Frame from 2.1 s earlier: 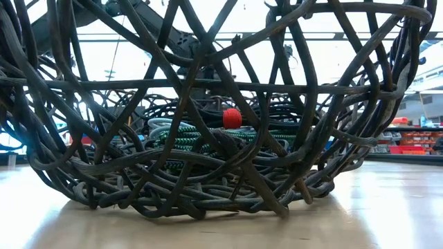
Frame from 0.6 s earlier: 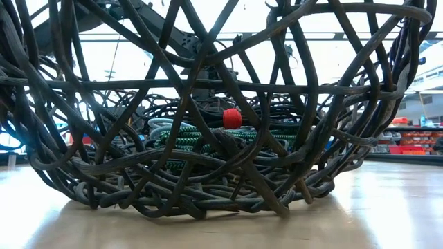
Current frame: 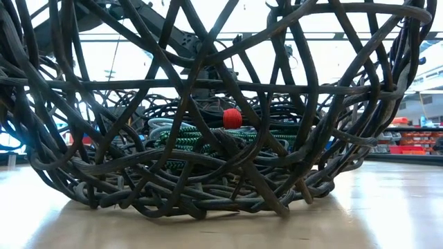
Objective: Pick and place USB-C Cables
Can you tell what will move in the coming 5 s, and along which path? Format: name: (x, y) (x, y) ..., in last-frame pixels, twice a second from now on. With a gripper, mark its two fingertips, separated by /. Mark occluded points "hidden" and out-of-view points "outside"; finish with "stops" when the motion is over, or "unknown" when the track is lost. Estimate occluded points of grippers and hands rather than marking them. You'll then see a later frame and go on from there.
red braided cable: hidden hidden hidden hidden hidden (211, 75) (208, 58) (194, 72) (174, 107) (166, 121) (166, 121)
robot's left gripper: (205, 152)/(208, 152) (200, 161)/(203, 161) (201, 161)/(201, 162) (207, 147)/(207, 147) (216, 99)/(216, 99) (202, 81)/(202, 81) (195, 66)/(195, 66) (183, 63)/(183, 63) (171, 115)/(173, 111) (215, 58)/(219, 54) (190, 7)/(196, 6)
robot's right gripper: outside outside outside outside outside (288, 21)/(289, 28) (318, 32)/(322, 35) (310, 34)/(313, 38) (309, 27)/(310, 33) (313, 34)/(315, 40) (323, 54)/(323, 54)

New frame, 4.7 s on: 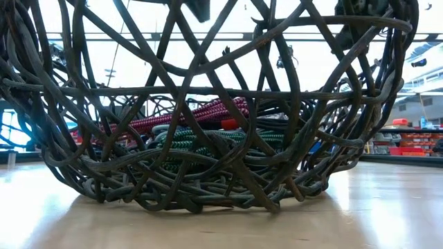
dark woven basket: (208, 99) (208, 99) (202, 101) (180, 107) (159, 113) stops
red braided cable: (166, 121) (166, 121) (157, 120) (124, 114) (91, 109) (87, 109) stops
green braided cable: (219, 147) (219, 147) (206, 146) (160, 144) (113, 143) (107, 142) stops
black cable with red strap: (228, 122) (228, 122) (221, 121) (194, 117) (166, 114) (163, 113) stops
robot's left gripper: (203, 30)/(207, 29) (186, 2)/(192, 1) (186, 5)/(190, 4) stops
robot's right gripper: (329, 46)/(330, 51) (311, 77)/(311, 77) (303, 131)/(303, 131) (280, 138)/(280, 138) (220, 116)/(220, 116) (252, 135)/(252, 135) (271, 148)/(271, 153) (282, 152)/(280, 160) (277, 153)/(276, 162) (271, 150)/(271, 160) (271, 156)/(273, 168)

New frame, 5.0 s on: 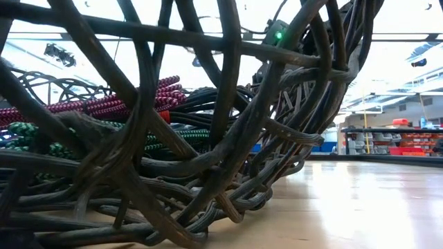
purple braided cable: hidden hidden hidden hidden (260, 29) hidden hidden hidden hidden (187, 17) (132, 80)
robot's right gripper: (270, 153)/(272, 165) (271, 163)/(272, 176) (270, 171)/(270, 173) (256, 132)/(256, 134) (272, 49)/(272, 52) (282, 6)/(280, 10) outside outside (236, 3)/(232, 9) (253, 46)/(248, 52) (247, 97)/(242, 101)

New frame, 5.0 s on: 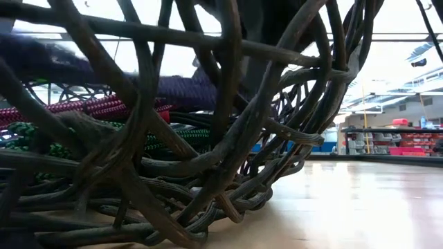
dark woven basket: (156, 114) (161, 116) (161, 116) (161, 116) (161, 116) (161, 116) (161, 116) (161, 116) (161, 116) (234, 107) (257, 113)
red braided cable: (87, 109) (97, 108) (97, 108) (97, 108) (97, 108) (97, 108) (97, 108) (97, 108) (97, 108) (196, 119) (249, 133)
purple braided cable: (132, 80) (118, 133) (118, 137) (118, 138) (118, 138) (118, 138) (118, 138) (118, 138) (118, 138) (254, 144) (300, 148)
green braided cable: (107, 142) hidden hidden (132, 138) (132, 138) (132, 138) (132, 138) (132, 138) (132, 138) (238, 143) (281, 148)
black cable with red strap: (163, 113) (163, 116) (163, 116) (163, 116) (163, 116) (163, 116) (163, 116) (163, 116) (163, 116) (235, 115) (260, 125)
robot's left gripper: (193, 9)/(197, 8) (193, 9)/(197, 8) (191, 10)/(195, 9) (187, 12)/(190, 10) (185, 19)/(189, 17) (173, 87)/(175, 85) (193, 75)/(195, 67) (177, 85)/(177, 74) (152, 125)/(148, 120) (194, 125)/(195, 124) (214, 122)/(214, 122)
robot's right gripper: (247, 97)/(242, 101) (234, 109)/(217, 126) (262, 14)/(240, 48) (311, 32)/(299, 45) outside/(306, 0) outside outside outside outside outside outside

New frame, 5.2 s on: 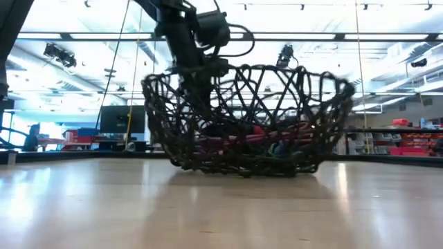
dark woven basket: (248, 120) (242, 122) (234, 122) (235, 122) (250, 119) (262, 118) stops
red braided cable: (251, 139) (246, 142) (239, 143) (241, 144) (256, 143) (267, 145) stops
purple braided cable: (285, 149) (274, 149) (264, 149) (268, 149) (289, 148) (299, 147) stops
green braided cable: (274, 149) (266, 150) (257, 151) (257, 151) hidden hidden hidden hidden hidden hidden hidden
black cable with red strap: (252, 131) (248, 133) (241, 134) (244, 134) (260, 134) (270, 134) stops
robot's left gripper: (209, 124)/(210, 124) (202, 131)/(202, 131) (198, 132)/(198, 132) (196, 134)/(199, 133) (200, 133)/(204, 131) (224, 89)/(228, 84) (214, 52)/(217, 48) (193, 0)/outside outside outside outside

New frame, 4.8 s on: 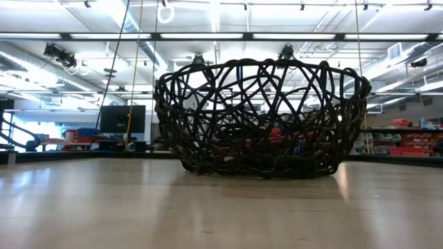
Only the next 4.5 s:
robot's left gripper: outside outside outside outside outside outside (49, 11)/outside (108, 40)/(94, 29) (122, 64)/(113, 56) (122, 68)/(113, 60)
robot's right gripper: outside outside outside outside outside outside outside (359, 21)/(357, 23) (349, 67)/(348, 68) (353, 81)/(351, 82)

